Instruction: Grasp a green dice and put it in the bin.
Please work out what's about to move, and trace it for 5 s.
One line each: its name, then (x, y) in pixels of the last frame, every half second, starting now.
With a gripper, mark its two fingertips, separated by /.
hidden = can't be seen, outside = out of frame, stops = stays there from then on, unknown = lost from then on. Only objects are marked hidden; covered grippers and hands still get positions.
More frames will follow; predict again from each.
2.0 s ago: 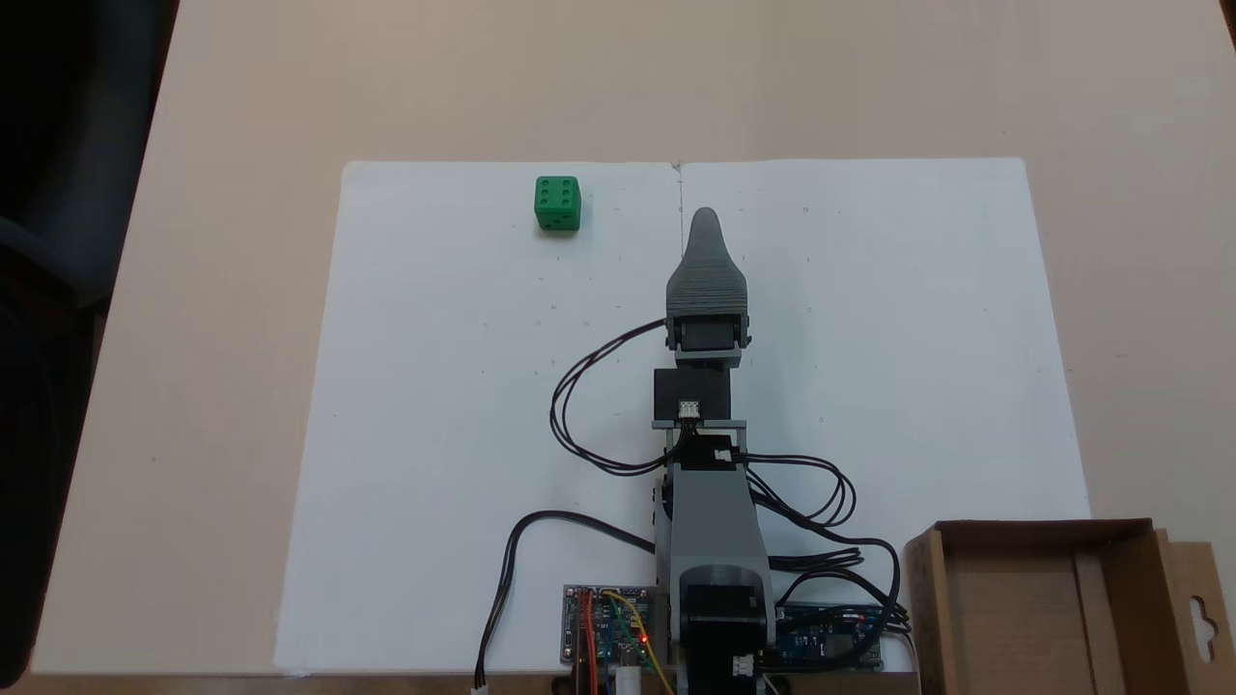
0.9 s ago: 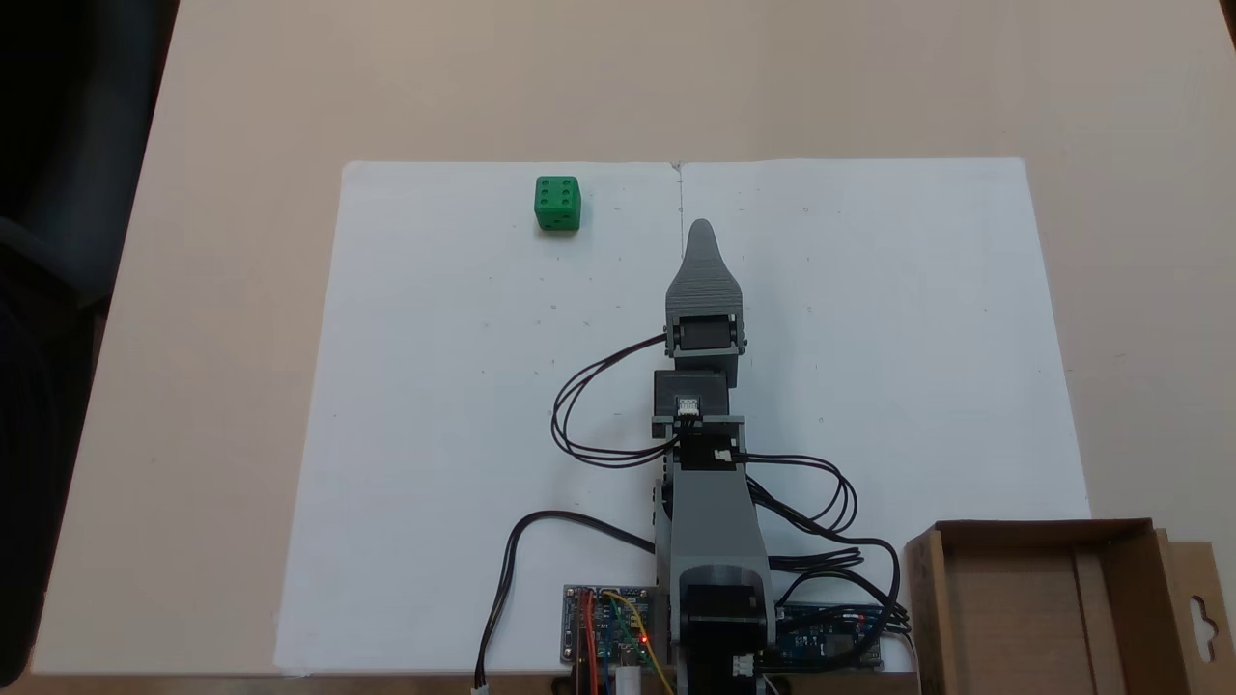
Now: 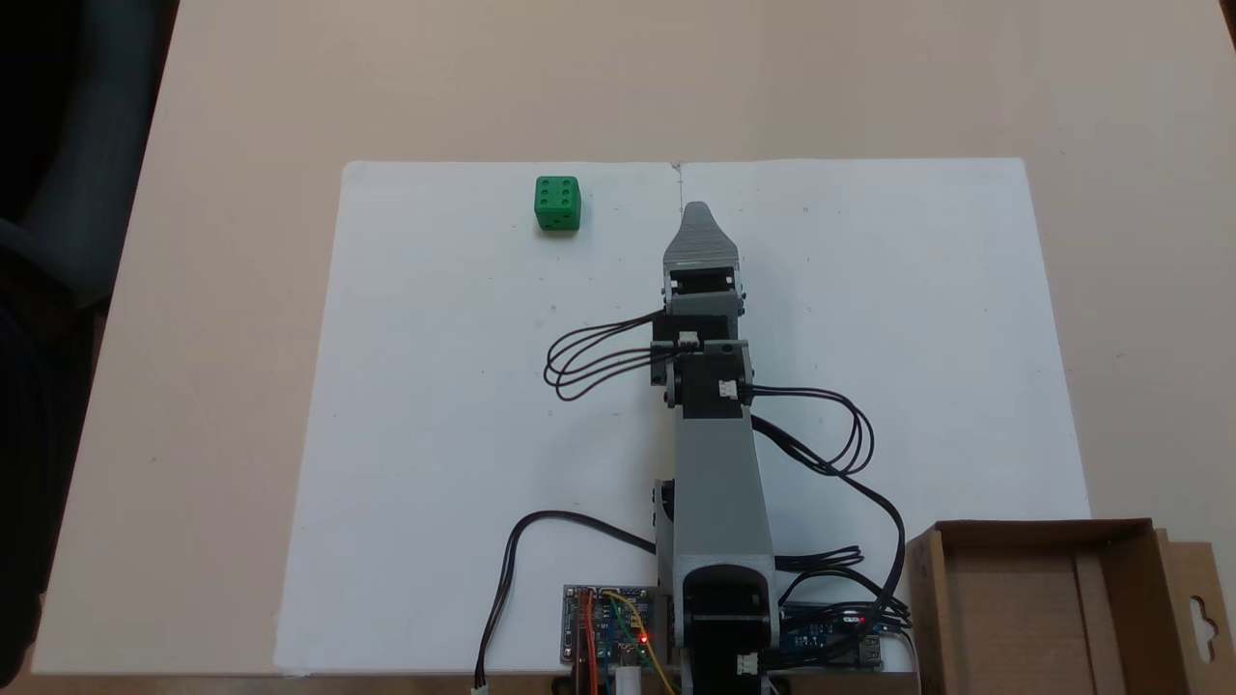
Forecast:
gripper: (707, 141)/(696, 192) (652, 92)/(663, 163) (570, 62)/(605, 127) (513, 60)/(557, 116) (498, 72)/(541, 124) (488, 96)/(532, 144) (488, 102)/(531, 149) (489, 108)/(531, 154) (500, 121)/(531, 154) (502, 118)/(532, 152) (524, 122)/(545, 146)

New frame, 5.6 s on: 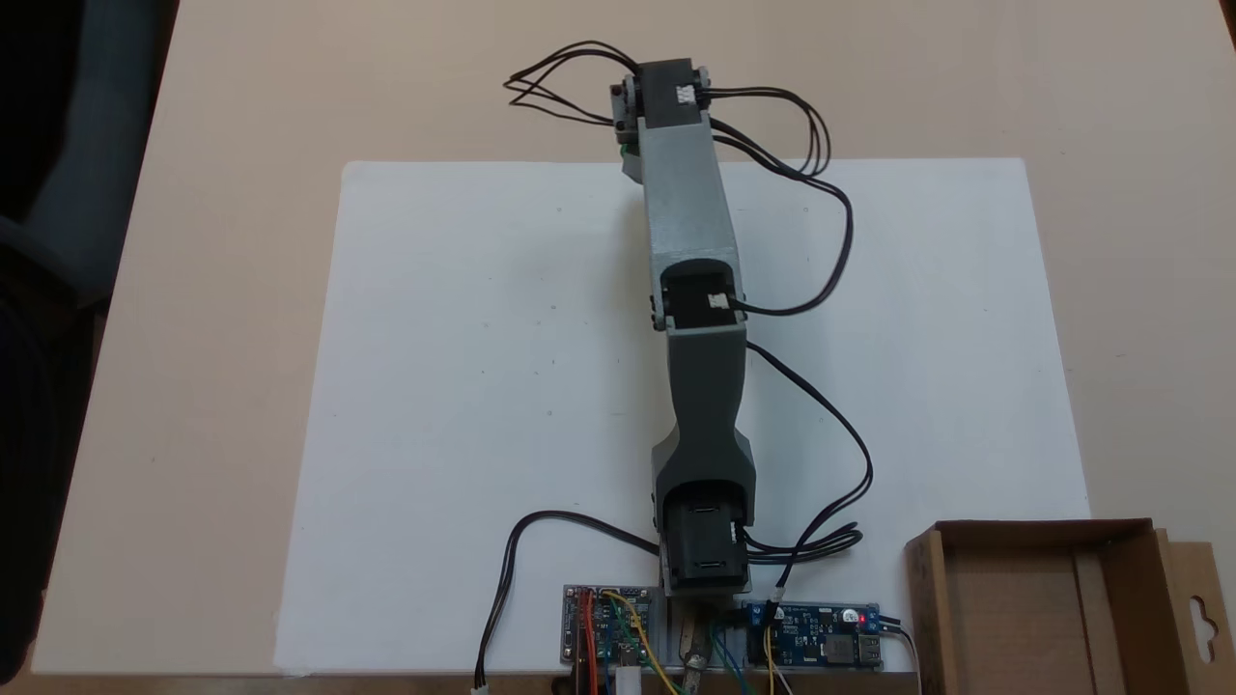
gripper: (638, 39)/(653, 71) (986, 52)/(977, 97) outside/(1184, 341) outside/(1234, 610) outside/(1190, 629) outside (1191, 47)/(1122, 132) (774, 43)/(768, 118) (686, 208)/(688, 266) (693, 229)/(691, 270) (706, 217)/(702, 243)

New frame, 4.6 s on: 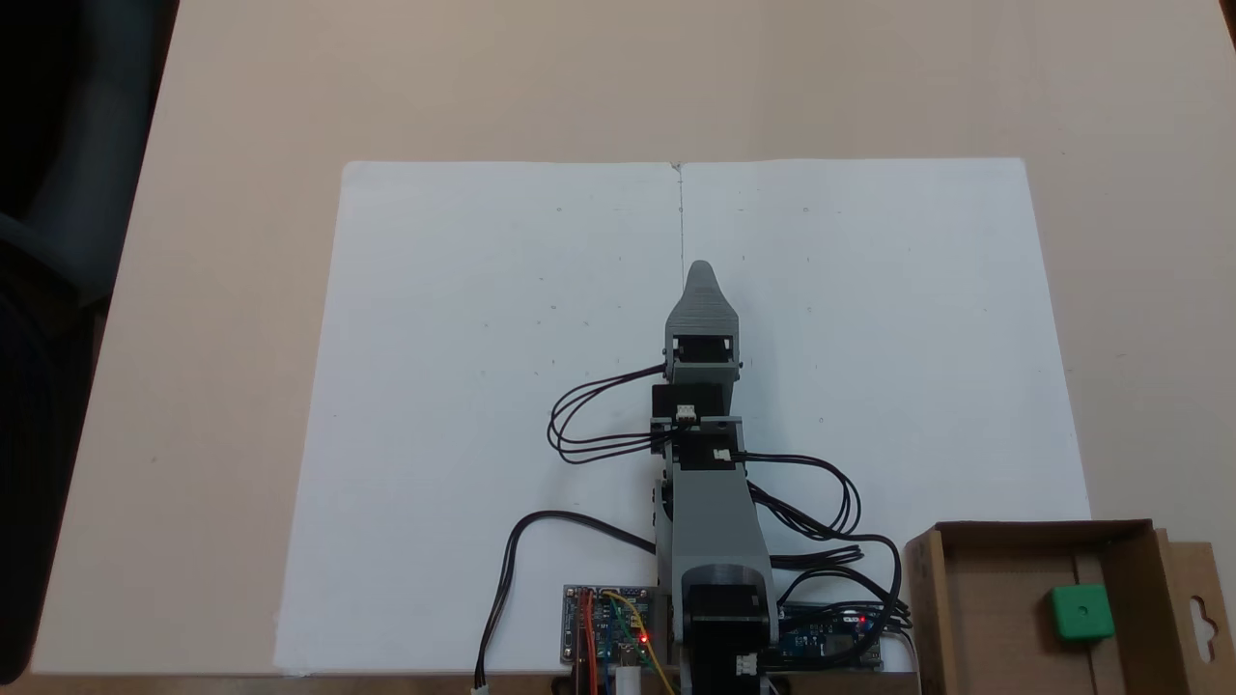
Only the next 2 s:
gripper: (696, 226)/(693, 263) (706, 216)/(702, 238) (712, 226)/(707, 228) stops

